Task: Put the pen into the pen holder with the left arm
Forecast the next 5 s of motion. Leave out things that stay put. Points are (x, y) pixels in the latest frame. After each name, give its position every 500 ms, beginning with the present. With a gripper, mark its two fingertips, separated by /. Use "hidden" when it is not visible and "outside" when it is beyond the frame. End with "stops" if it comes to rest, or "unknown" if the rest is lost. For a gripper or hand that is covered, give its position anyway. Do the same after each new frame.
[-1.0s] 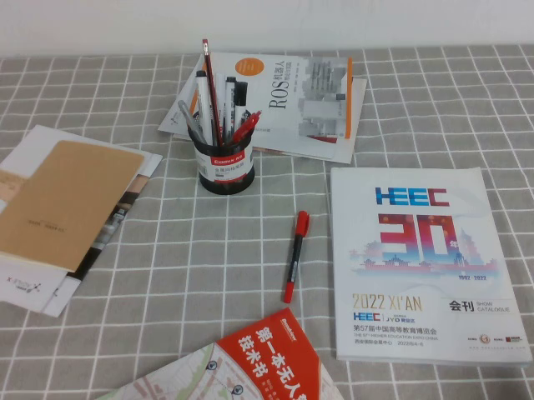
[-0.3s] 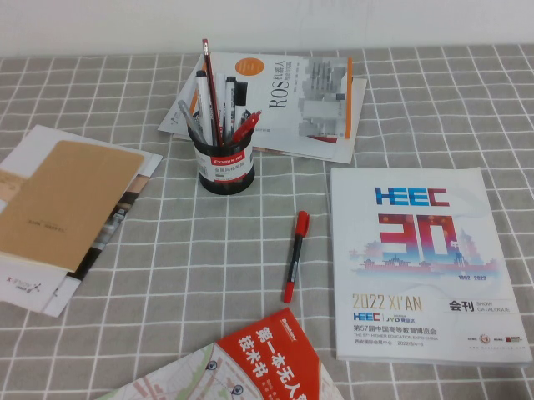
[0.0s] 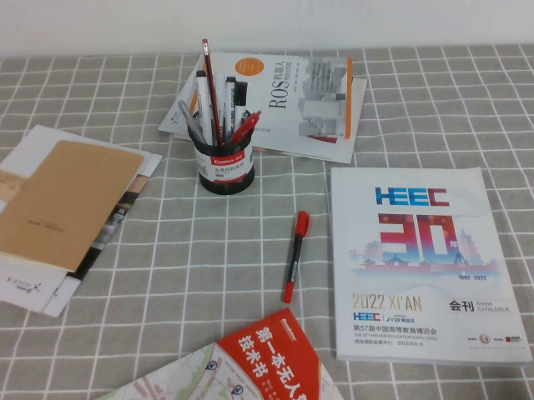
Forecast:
red and black marker pen: (295, 256) (295, 256) (295, 256) (295, 256) (295, 256) (295, 256) (294, 256) (285, 241) (269, 173) (240, 103) (205, 64)
robot's left gripper: outside outside (43, 286)/(43, 286) (176, 274)/(176, 274) (294, 260)/(294, 260) (292, 251)/(310, 258) (284, 257)/(303, 264) (286, 257)/(290, 259) (280, 163)/(285, 165) (237, 113)/(242, 114) (205, 64)/(210, 64)

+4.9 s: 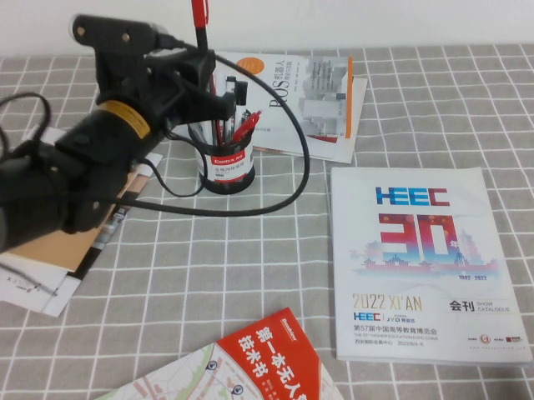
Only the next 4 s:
red and black marker pen: (205, 58) (206, 87) (211, 106) (213, 123) (207, 126) stops
robot's left gripper: (204, 57)/(208, 58) (202, 86)/(207, 86) (207, 105)/(211, 105) (199, 108)/(220, 110) (185, 56)/(187, 56) (106, 130)/(106, 130) (69, 187)/(69, 187) outside outside

